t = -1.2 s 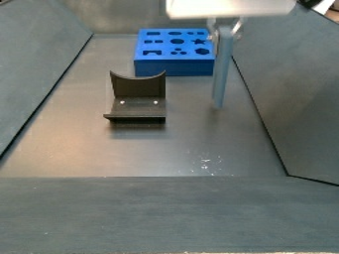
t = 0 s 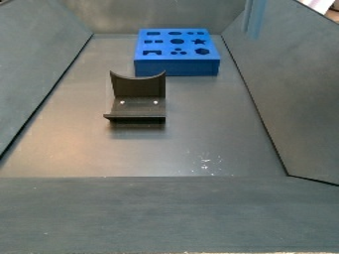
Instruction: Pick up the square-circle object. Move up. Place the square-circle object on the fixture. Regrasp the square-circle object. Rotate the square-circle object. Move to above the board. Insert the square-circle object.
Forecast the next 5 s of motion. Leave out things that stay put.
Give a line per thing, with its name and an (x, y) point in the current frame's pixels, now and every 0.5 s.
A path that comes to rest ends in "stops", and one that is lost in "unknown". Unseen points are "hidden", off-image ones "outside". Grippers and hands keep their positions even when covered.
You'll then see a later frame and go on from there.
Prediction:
light blue square-circle peg: (256, 6) (242, 4) (215, 1) hidden hidden hidden (193, 4) (194, 5) (195, 6) (197, 8) (199, 10)

